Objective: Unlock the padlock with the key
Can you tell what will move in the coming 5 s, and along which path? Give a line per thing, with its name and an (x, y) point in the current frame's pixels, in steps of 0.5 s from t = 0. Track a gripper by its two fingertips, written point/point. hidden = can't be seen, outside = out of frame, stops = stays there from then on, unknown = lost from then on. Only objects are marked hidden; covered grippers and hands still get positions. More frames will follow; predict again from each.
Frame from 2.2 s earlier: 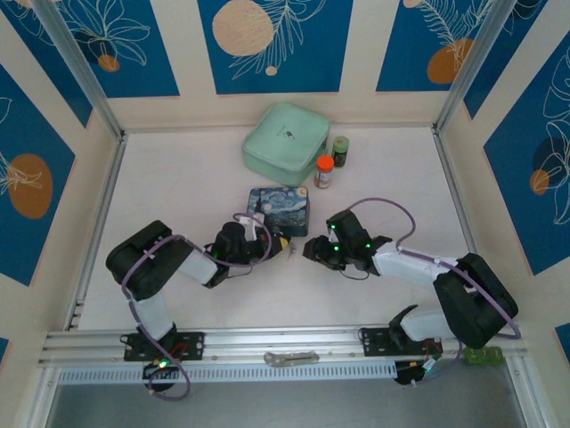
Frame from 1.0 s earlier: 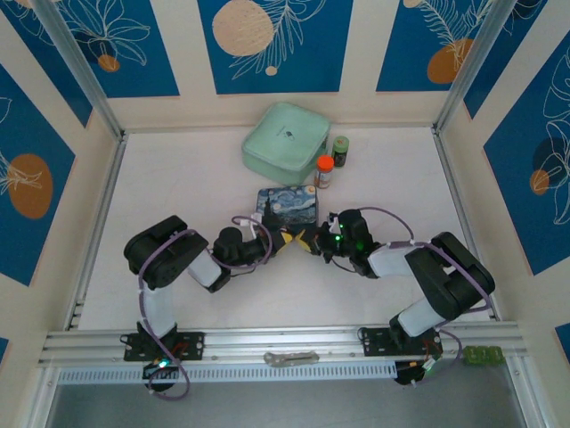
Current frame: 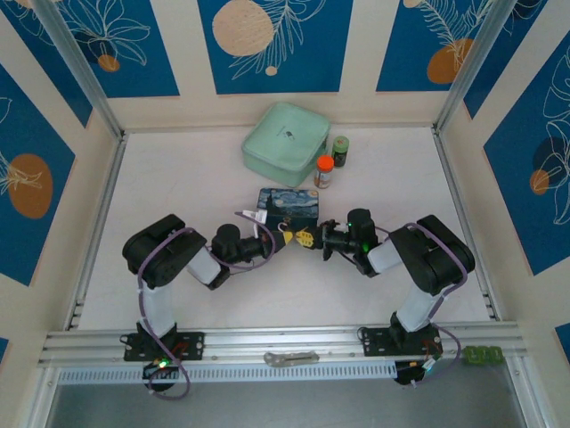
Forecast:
small black padlock: (286, 234) (286, 234) (286, 238) (284, 244) (286, 247) (285, 247) (285, 247) (289, 245) (297, 243) (300, 240) (298, 237)
small silver keys: (298, 237) (301, 237) (301, 242) (297, 248) (296, 254) (297, 257) (296, 258) (298, 256) (306, 251) (305, 246) (307, 244)
robot's left gripper: (290, 236)/(290, 236) (289, 237)/(289, 237) (289, 240)/(289, 240) (285, 249)/(285, 249) (282, 251)/(286, 250) (263, 251)/(276, 246) (267, 247)/(278, 242) (285, 243)/(294, 239) (294, 242)/(299, 241) (296, 241)/(302, 240) (301, 247)/(309, 243)
robot's right gripper: (299, 233)/(299, 233) (298, 232)/(298, 234) (309, 222)/(308, 235) (319, 215)/(325, 226) (321, 230)/(329, 238) (312, 228)/(322, 233) (295, 247)/(306, 247) (309, 241)/(320, 242) (310, 241)/(320, 242) (318, 245)/(327, 245) (323, 240)/(333, 241)

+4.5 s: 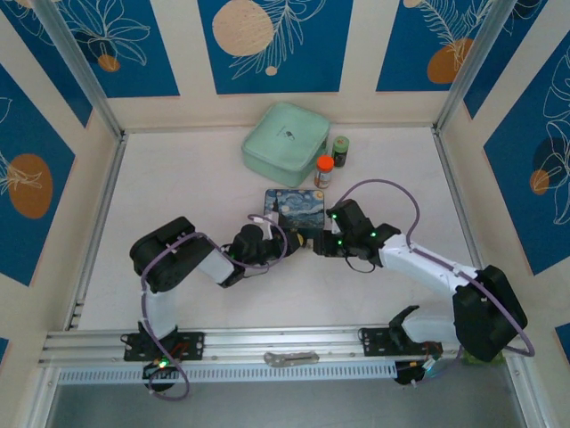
Starry Night tin box: (295, 214) (288, 212) (282, 210) (280, 209) stops
small silver keys: (305, 246) (307, 244) (308, 242) (308, 241) (308, 241) hidden (309, 241) (303, 240) (295, 238) hidden hidden
robot's left gripper: (296, 241)/(301, 240) (301, 247)/(309, 243) (291, 245)/(300, 239) (271, 245)/(285, 241) (289, 243)/(303, 237) (289, 236)/(303, 229) (291, 232)/(303, 228) (291, 231)/(293, 230) (289, 233)/(290, 232) stops
robot's right gripper: (318, 245)/(327, 245) (323, 240)/(333, 241) (329, 238)/(338, 239) (325, 239)/(334, 240) (320, 238)/(329, 239) (324, 231)/(333, 233) (325, 231)/(335, 233) (320, 238)/(330, 238) (298, 245)/(305, 239) (290, 247)/(296, 241) (290, 245)/(297, 238)

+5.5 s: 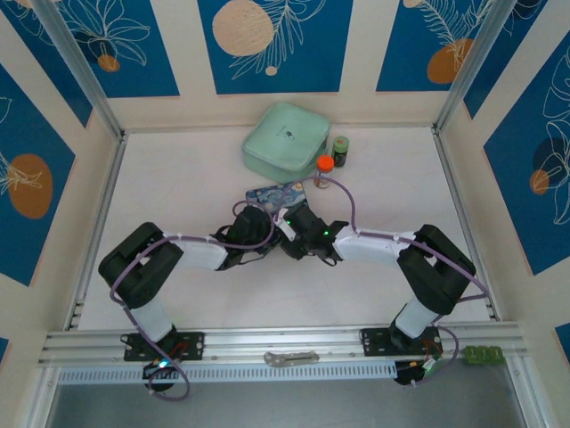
robot's left gripper: (285, 232)/(286, 231) (283, 230)/(284, 228) (285, 227)/(286, 226) (284, 225)/(285, 224) (284, 222)/(285, 221) (283, 220)/(284, 220) (283, 229)/(284, 228) (279, 238)/(280, 237) (280, 235)/(281, 234) (275, 234)/(276, 233) (271, 232)/(272, 231)
robot's right gripper: (288, 244)/(294, 237) (289, 239)/(291, 236) (290, 236)/(292, 234) (287, 233)/(288, 233) (288, 230)/(288, 230) (288, 229)/(288, 229) (285, 235)/(294, 233) (281, 245)/(290, 238) (281, 251)/(290, 243) (277, 244)/(285, 236) (278, 238)/(278, 237)

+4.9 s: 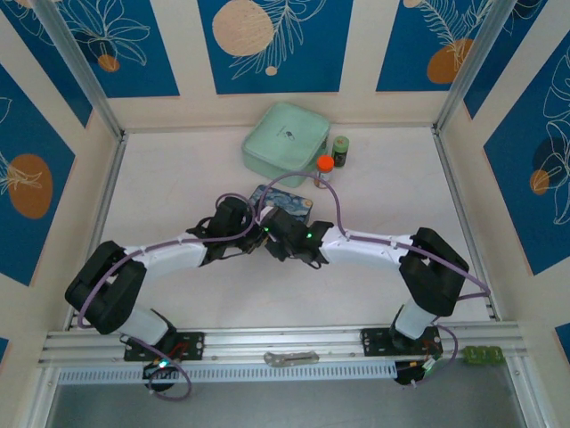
Starry Night tin box: (279, 213) (277, 213) (276, 213) (278, 213) (281, 213) (280, 213) (281, 213) (281, 213) (284, 209) (287, 204) (290, 202)
small black padlock: hidden hidden (271, 231) (276, 234) (284, 240) (281, 243) hidden hidden hidden hidden (283, 225)
small silver keys: hidden hidden (273, 243) (279, 247) (289, 251) (289, 254) hidden hidden hidden hidden hidden
robot's left gripper: (272, 232)/(273, 231) (269, 233)/(270, 232) (271, 229)/(272, 228) (277, 230)/(278, 229) (283, 241)/(285, 239) (254, 248)/(268, 237) (221, 235)/(235, 219) (232, 223)/(246, 209) (253, 203)/(263, 194) (255, 213)/(265, 206) (260, 210)/(269, 204)
robot's right gripper: (277, 240)/(280, 236) (276, 239)/(277, 239) (277, 237)/(277, 237) (281, 236)/(287, 232) (295, 229)/(303, 226) (291, 235)/(301, 230) (272, 247)/(285, 238) (276, 248)/(289, 241) (285, 250)/(291, 247) (287, 238)/(288, 238) (289, 235)/(289, 235)

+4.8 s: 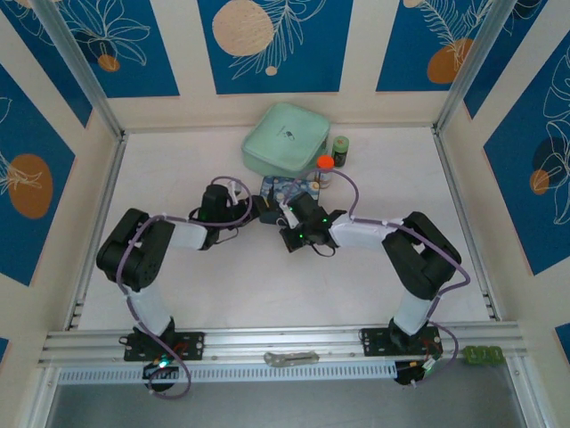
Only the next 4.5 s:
small black padlock: (284, 226) (281, 224) (276, 220) (274, 220) (269, 226) (264, 241) (259, 256) stops
robot's left gripper: (259, 211)/(267, 205) (262, 209)/(270, 203) (260, 214)/(270, 208) (263, 223)/(271, 217) (247, 220)/(256, 212) (220, 215)/(235, 205) (207, 218)/(225, 206) (174, 209)/(202, 197) (159, 202)/(191, 199) (163, 207)/(194, 206)
robot's right gripper: (288, 237)/(288, 237) (291, 232)/(291, 231) (286, 228)/(286, 228) (282, 223)/(282, 223) (272, 235)/(272, 234) (265, 268)/(265, 268) (260, 264)/(267, 259) (315, 206)/(331, 203) (380, 208)/(397, 212) (367, 202)/(396, 205)

